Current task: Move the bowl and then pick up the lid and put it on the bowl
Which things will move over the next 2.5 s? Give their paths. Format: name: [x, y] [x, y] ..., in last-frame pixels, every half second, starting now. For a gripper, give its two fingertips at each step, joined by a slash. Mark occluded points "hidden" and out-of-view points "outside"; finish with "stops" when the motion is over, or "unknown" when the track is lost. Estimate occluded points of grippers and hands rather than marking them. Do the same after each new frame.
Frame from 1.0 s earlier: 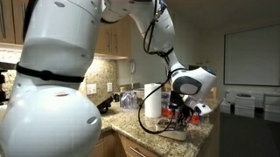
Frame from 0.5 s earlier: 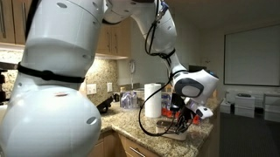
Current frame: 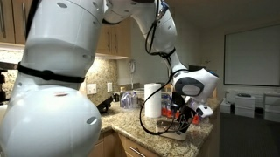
gripper: [178, 134]/[178, 122] [178, 129]/[177, 118] [179, 122]/[176, 112] [165, 112]/[158, 106] [156, 103]/[145, 101] [152, 101]/[141, 99]

